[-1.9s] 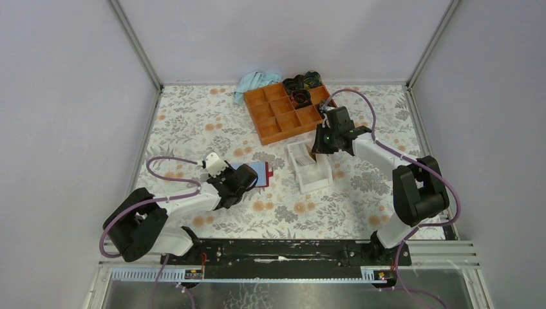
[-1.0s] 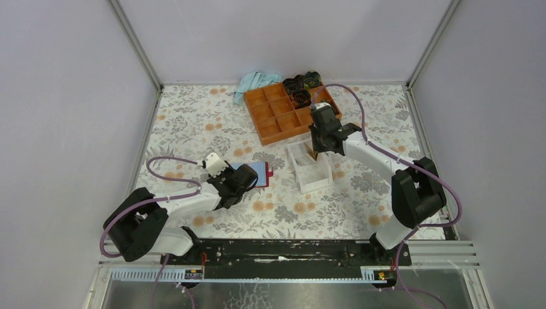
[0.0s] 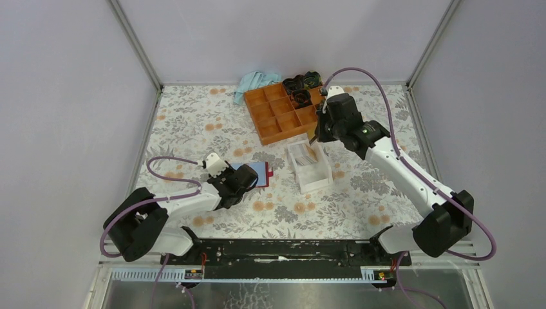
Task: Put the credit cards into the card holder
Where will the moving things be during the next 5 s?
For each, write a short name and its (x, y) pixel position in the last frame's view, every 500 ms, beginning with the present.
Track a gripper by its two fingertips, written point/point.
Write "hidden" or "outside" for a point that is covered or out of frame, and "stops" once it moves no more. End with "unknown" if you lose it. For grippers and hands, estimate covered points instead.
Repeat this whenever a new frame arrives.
gold credit card with black stripe: (313, 135) (290, 148) (272, 161) (263, 170) (258, 174) stops
robot's right gripper: (316, 132)/(316, 132) (295, 142)/(295, 142) (274, 157)/(274, 157) (267, 166)/(267, 166) (264, 169)/(264, 169) (259, 166)/(259, 166) (259, 167)/(259, 167) (259, 169)/(259, 169) stops

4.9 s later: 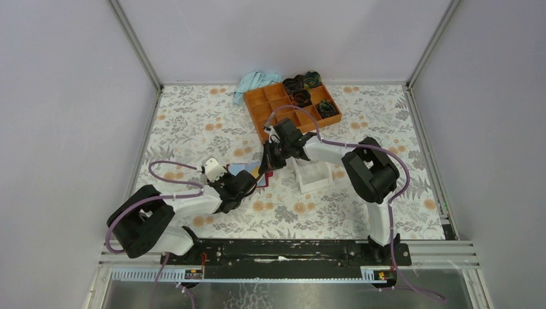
robot's right gripper: (260, 172)/(260, 172) (260, 167)/(260, 167) (261, 167)/(261, 167) (258, 168)/(258, 168) (255, 169)/(255, 169) (252, 168)/(252, 168) (250, 169)/(250, 169) (248, 168)/(252, 168) (247, 165)/(255, 164) (257, 153)/(257, 153) (262, 174)/(262, 174)

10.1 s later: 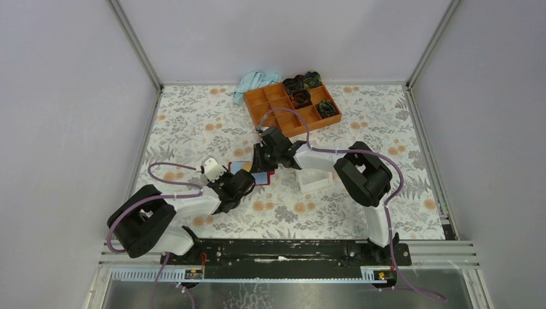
robot's left gripper: (227, 181)/(231, 177) (227, 181)/(231, 177) (227, 181)/(231, 177) (227, 181)/(231, 177) (227, 181)/(231, 177) (220, 183)/(228, 174) (215, 180)/(220, 173) (218, 175)/(220, 171) (225, 170)/(225, 169) (227, 167)/(228, 166) (229, 166)/(229, 165)

